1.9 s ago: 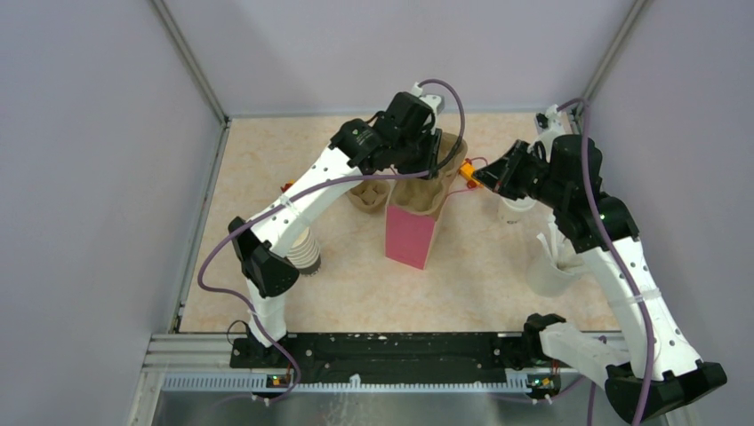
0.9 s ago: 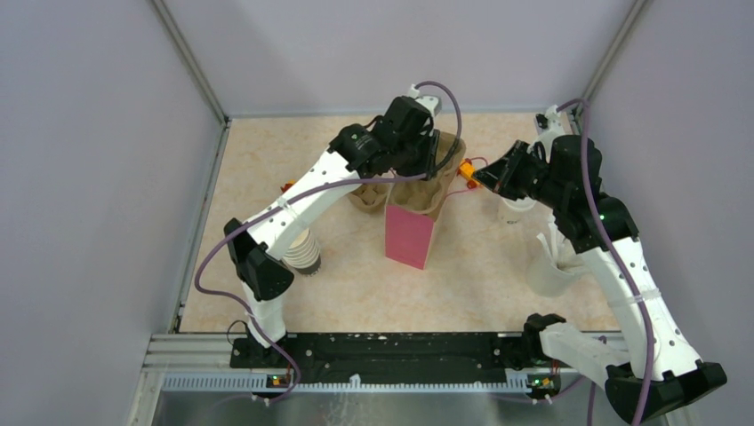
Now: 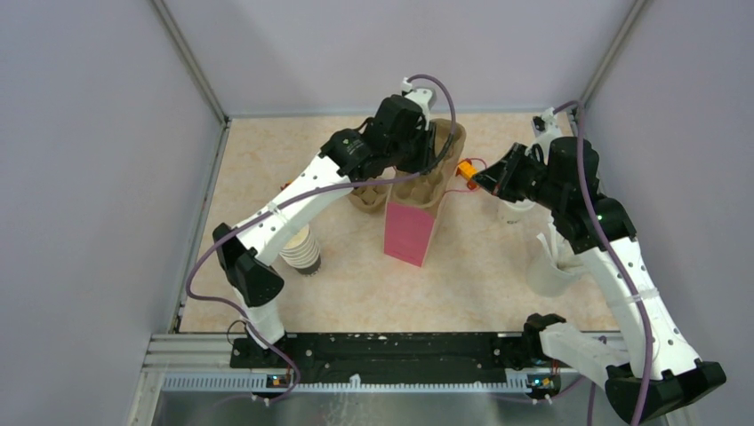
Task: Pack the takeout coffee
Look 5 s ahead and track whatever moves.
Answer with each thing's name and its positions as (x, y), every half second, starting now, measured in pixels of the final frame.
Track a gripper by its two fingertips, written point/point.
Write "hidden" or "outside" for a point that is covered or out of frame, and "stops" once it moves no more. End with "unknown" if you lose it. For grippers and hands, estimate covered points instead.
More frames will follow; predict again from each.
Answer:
brown pulp cup carrier: (425, 164) (424, 164) (420, 173) (415, 182) (409, 197) (408, 209) stops
robot's left gripper: (425, 160)/(436, 163) (423, 161)/(434, 163) (415, 173)/(426, 175) (411, 178)/(421, 181) (405, 197)/(413, 200) (405, 187)/(428, 194) (410, 148)/(446, 157) (364, 124)/(402, 128) (391, 127)/(411, 141) (414, 131)/(423, 151) (423, 146)/(423, 148)
robot's right gripper: (473, 177)/(473, 177) (472, 177)/(472, 177) (472, 177)/(472, 177) (471, 177)/(471, 177) (469, 176)/(469, 176) (467, 176)/(467, 176) (460, 174)/(470, 177) (468, 151)/(493, 160) (477, 159)/(502, 169) (476, 164)/(501, 173) (476, 166)/(501, 173)

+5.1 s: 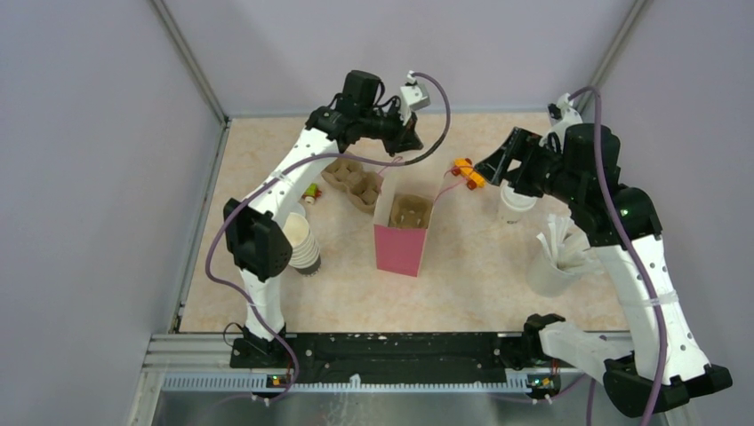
paper bag with pink handles: (405, 218) (417, 215) (439, 206) (440, 207) (441, 209) (437, 209) (434, 217) stops
robot's left gripper: (422, 146)/(422, 146) (406, 141)/(406, 141) (398, 165)/(404, 165) (374, 159)/(408, 159) (384, 166)/(407, 173) (398, 173)/(398, 173) (391, 179)/(392, 180) (379, 184)/(395, 185) (358, 175)/(393, 180) (349, 168)/(380, 175) (372, 166)/(396, 174)
robot's right gripper: (476, 166)/(502, 173) (476, 168)/(504, 175) (479, 168)/(511, 176) (485, 167)/(520, 176) (511, 162)/(549, 169) (509, 187)/(544, 191) (506, 188)/(538, 190) (505, 190)/(536, 193) (506, 189)/(534, 191) (507, 189)/(533, 191) (514, 174)/(542, 178)

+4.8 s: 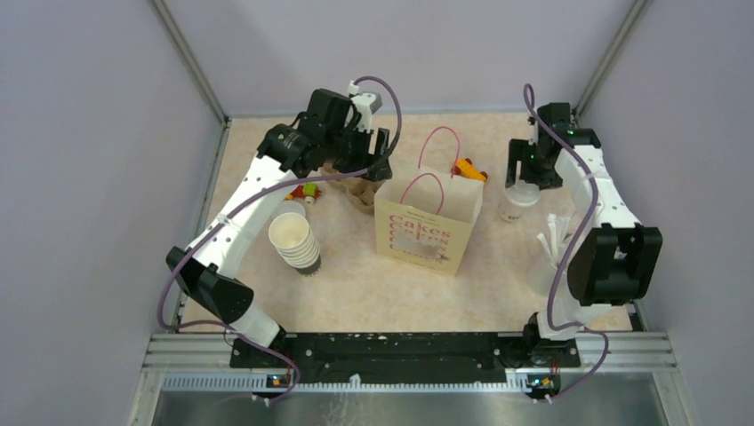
paper bag with pink handles: (429, 219) (429, 219) (429, 220) (432, 220) (435, 220) (437, 217) (426, 221) (413, 226) (415, 229) (432, 229) (443, 225)
brown pulp cup carrier: hidden hidden hidden (432, 227) (433, 227) (435, 225) (425, 229) (414, 237) (412, 237) hidden hidden
white lidded coffee cup: (518, 201) (521, 180) (509, 160) (489, 151) (475, 172) (464, 206) (448, 216) (432, 230) hidden hidden hidden
robot's left gripper: (366, 167)/(391, 174) (378, 170)/(400, 178) (391, 181)/(396, 183) (397, 180)/(397, 180) (400, 182)/(400, 182) (407, 178)/(407, 178) (400, 179)/(406, 180) (369, 194)/(387, 198) (365, 208)/(371, 209) (392, 209)/(393, 210) (393, 192)/(407, 199)
robot's right gripper: (510, 184)/(537, 187) (517, 168)/(546, 172) (509, 138)/(541, 139) (494, 137)/(524, 132) (480, 181)/(504, 173) (470, 202)/(494, 191) (443, 208)/(469, 188) (426, 241)/(445, 214) (416, 259)/(432, 229) (421, 241)/(438, 211) (432, 255)/(448, 226)

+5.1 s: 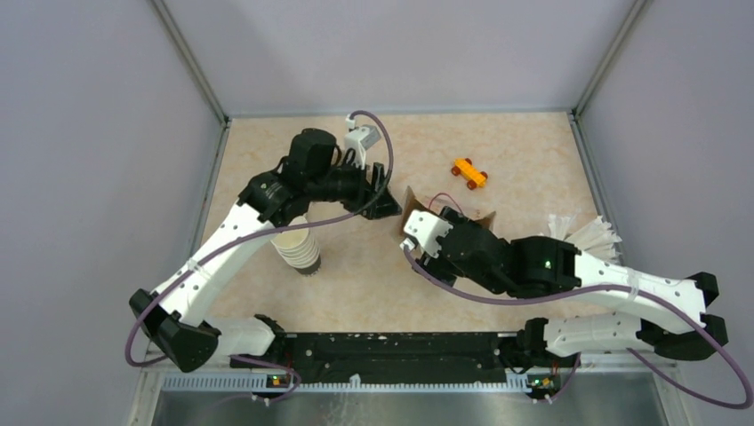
paper bag with pink handles: (445, 224) (448, 214) (453, 204) (454, 201) (457, 200) (458, 200) (457, 200) (451, 202) (449, 213) (440, 225) (438, 227)
robot's left gripper: (384, 201)/(401, 210) (378, 214)/(396, 226) (379, 214)/(398, 227) (385, 219)/(403, 232) (396, 210)/(416, 223) (399, 215)/(421, 224) (409, 212)/(421, 216) (410, 205)/(410, 205) (403, 217)/(403, 217) (398, 224)/(398, 224) (394, 223)/(394, 223)
robot's right gripper: (432, 256)/(448, 227) (434, 258)/(449, 229) (434, 244)/(453, 218) (431, 234)/(451, 209) (436, 228)/(458, 204) (437, 225)/(460, 203) (439, 227)/(463, 204) (444, 238)/(464, 211) (438, 250)/(449, 220) (433, 253)/(438, 223) (436, 254)/(440, 224)

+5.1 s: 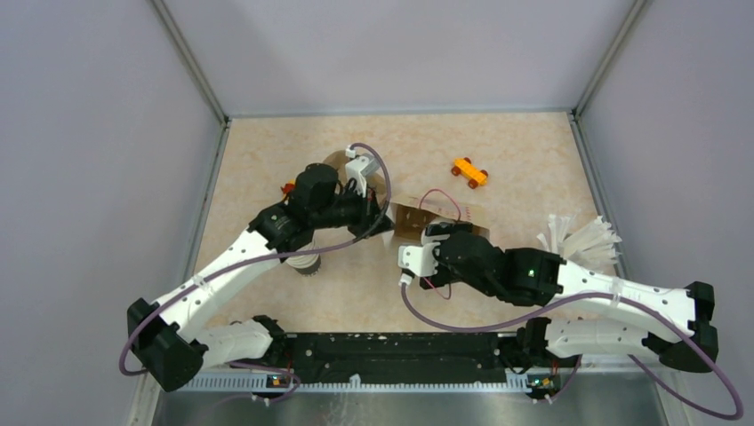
robot's left gripper: (395, 225)/(395, 225) (388, 230)/(392, 233) (375, 227)/(388, 234) (384, 227)/(385, 227) (390, 231)/(390, 231) (390, 236)/(390, 236) stops
robot's right gripper: (438, 255)/(441, 225) (435, 259)/(437, 230) (428, 256)/(432, 227) (431, 253)/(436, 224) (432, 241)/(436, 212) (433, 235)/(435, 206) (433, 238)/(431, 210) (434, 234)/(433, 206) (438, 232)/(440, 203) (442, 234)/(443, 206) (446, 238)/(446, 210)

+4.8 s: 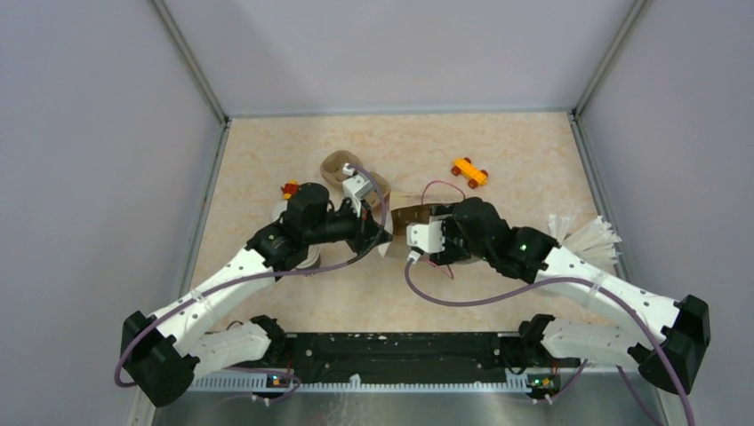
white lidded coffee cup: (445, 224) (451, 234) (453, 233) (454, 233) (455, 230) (456, 227) (456, 227) (458, 230) (462, 231) hidden (462, 224)
robot's right gripper: (446, 237)/(447, 209) (451, 246)/(451, 218) (453, 246)/(455, 218) (455, 245)/(457, 218) (456, 243)/(459, 216) (457, 241)/(460, 212) (457, 240)/(460, 213) (460, 243)/(465, 217) (460, 245)/(467, 213) (459, 241)/(464, 211) (456, 246)/(461, 215)

